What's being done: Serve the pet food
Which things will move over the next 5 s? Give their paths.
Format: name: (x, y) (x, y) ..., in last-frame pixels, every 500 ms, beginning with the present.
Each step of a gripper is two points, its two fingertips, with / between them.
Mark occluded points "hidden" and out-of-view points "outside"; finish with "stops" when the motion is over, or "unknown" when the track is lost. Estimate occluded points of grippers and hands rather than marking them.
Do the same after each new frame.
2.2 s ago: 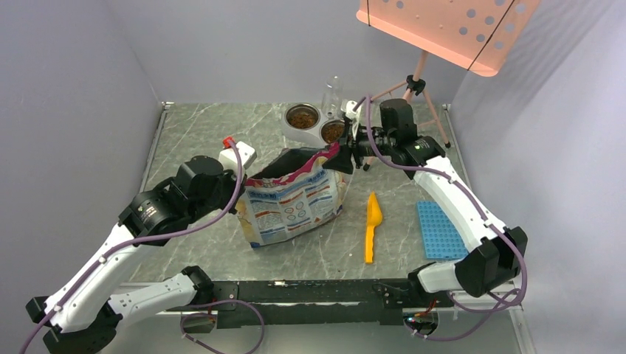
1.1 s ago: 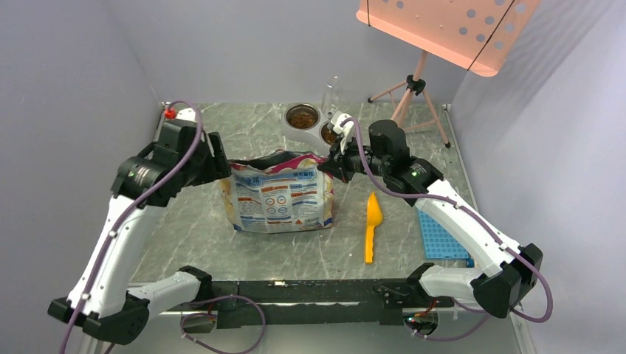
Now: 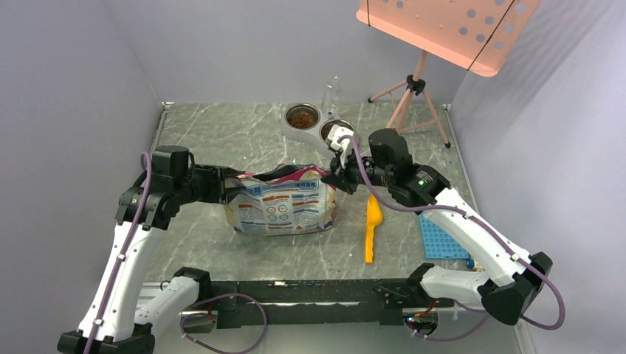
robot's left gripper: (244, 187)/(243, 173) (241, 182)/(242, 178) (235, 185)/(235, 173) (234, 178)/(234, 178) (234, 181)/(234, 181) (238, 185)/(238, 175) (246, 182)/(246, 182) (244, 184)/(244, 184) (240, 172)/(240, 172) stops
robot's right gripper: (323, 178)/(323, 177) (293, 188)/(297, 168) (269, 182)/(269, 182) (272, 187)/(272, 179) (248, 185)/(248, 183) (252, 184)/(252, 184) (257, 189)/(259, 179) (307, 184)/(317, 154) (320, 170)/(320, 170) (319, 175)/(320, 171) (282, 180)/(290, 152)

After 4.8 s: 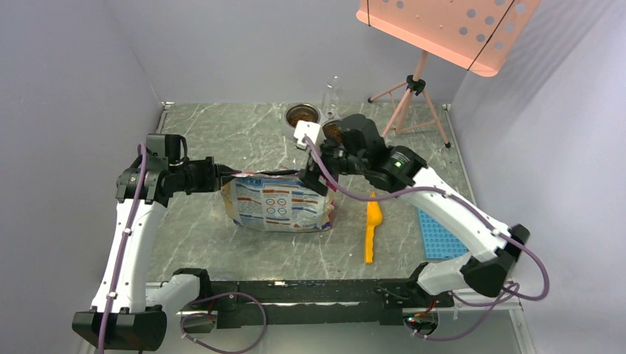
robot's left gripper: (239, 173)/(239, 173) (239, 172)/(239, 172) (239, 170)/(239, 170) (247, 176)/(245, 154) (256, 171)/(256, 171) (243, 174)/(242, 159) (240, 168)/(240, 168) (231, 171)/(231, 171) (230, 172)/(230, 172) (231, 174)/(231, 174) (232, 176)/(232, 176)
robot's right gripper: (300, 184)/(308, 156) (271, 173)/(271, 173) (287, 170)/(288, 167) (289, 171)/(289, 171) (288, 174)/(288, 173) (276, 178)/(277, 173) (261, 190)/(264, 174) (256, 178)/(256, 178) (236, 177)/(236, 175) (241, 175)/(241, 175) (253, 178)/(253, 178)

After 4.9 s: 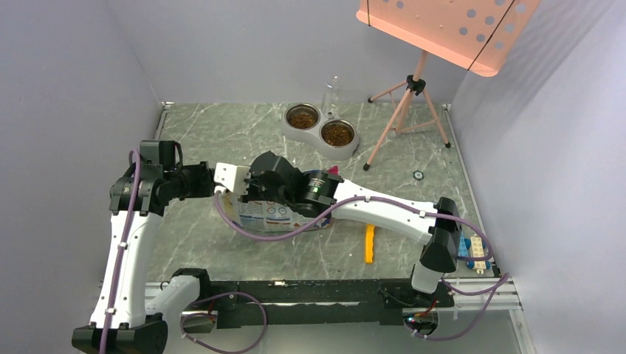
robot's left gripper: (232, 176)/(232, 176) (239, 185)/(239, 185) (233, 185)/(232, 169) (247, 175)/(247, 175) (243, 174)/(243, 174) (238, 173)/(238, 173) (240, 172)/(240, 172) (242, 171)/(242, 171) (237, 176)/(237, 173) (252, 184)/(254, 159) (264, 172)/(264, 172)
robot's right gripper: (253, 177)/(253, 177) (261, 188)/(261, 188) (261, 179)/(261, 179) (266, 177)/(267, 175) (282, 172)/(282, 172) (284, 169)/(284, 169) (295, 168)/(295, 168) (310, 167)/(310, 167) (310, 173)/(310, 173) (311, 176)/(312, 174) (317, 175)/(319, 166)

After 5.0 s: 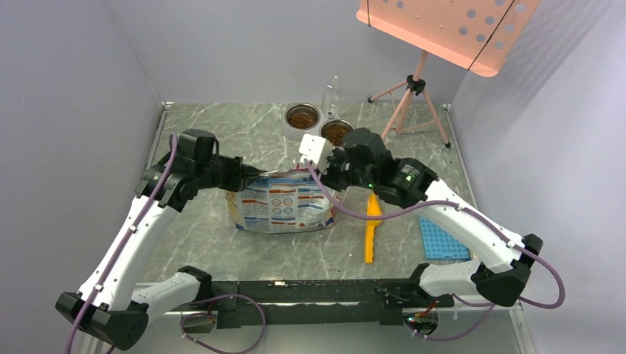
robot's left gripper: (264, 172)/(264, 172) (264, 172)/(264, 172) (263, 172)/(263, 172) (252, 177)/(253, 163) (251, 173)/(251, 173) (247, 173)/(247, 173) (247, 173)/(247, 173) (245, 177)/(245, 177) (250, 183)/(250, 183) stops
robot's right gripper: (319, 176)/(324, 162) (323, 179)/(331, 153) (323, 172)/(323, 172) (324, 175)/(324, 175) (323, 176)/(323, 176) (313, 182)/(315, 174) (274, 193)/(279, 167) (256, 178)/(256, 178) (263, 184)/(263, 183) (275, 182)/(275, 182) (292, 179)/(292, 179)

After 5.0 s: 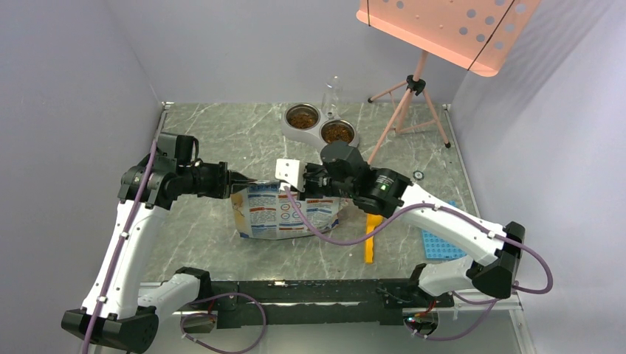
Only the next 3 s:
robot's left gripper: (253, 181)/(253, 181) (252, 180)/(252, 180) (252, 180)/(252, 180) (246, 180)/(246, 180) (235, 186)/(234, 166) (224, 171)/(224, 147) (143, 115)/(160, 90)
robot's right gripper: (294, 179)/(294, 178) (312, 176)/(312, 176) (336, 173)/(336, 173) (357, 172)/(361, 163) (359, 163)/(372, 142) (360, 140)/(392, 121) (432, 90)/(475, 103)

